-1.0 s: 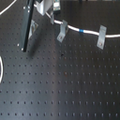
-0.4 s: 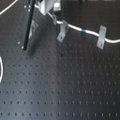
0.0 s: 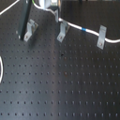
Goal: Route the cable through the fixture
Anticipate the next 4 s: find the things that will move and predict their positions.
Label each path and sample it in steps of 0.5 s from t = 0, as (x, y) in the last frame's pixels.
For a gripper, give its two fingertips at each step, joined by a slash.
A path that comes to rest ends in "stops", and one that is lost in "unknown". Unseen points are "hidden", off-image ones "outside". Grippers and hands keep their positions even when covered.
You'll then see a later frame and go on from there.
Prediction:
white cable with coloured bands: (60, 19) (62, 8) (67, 6) (68, 9) (66, 13) (64, 16) (64, 17) (62, 17) (60, 18)
robot gripper: (57, 22)/(58, 21) (59, 9)/(60, 8) (64, 7)/(66, 6) (65, 10)/(68, 9) (64, 13)/(66, 12) (63, 15)/(65, 15) (63, 16)/(65, 16) (62, 17)/(65, 18) (61, 17)/(63, 18)

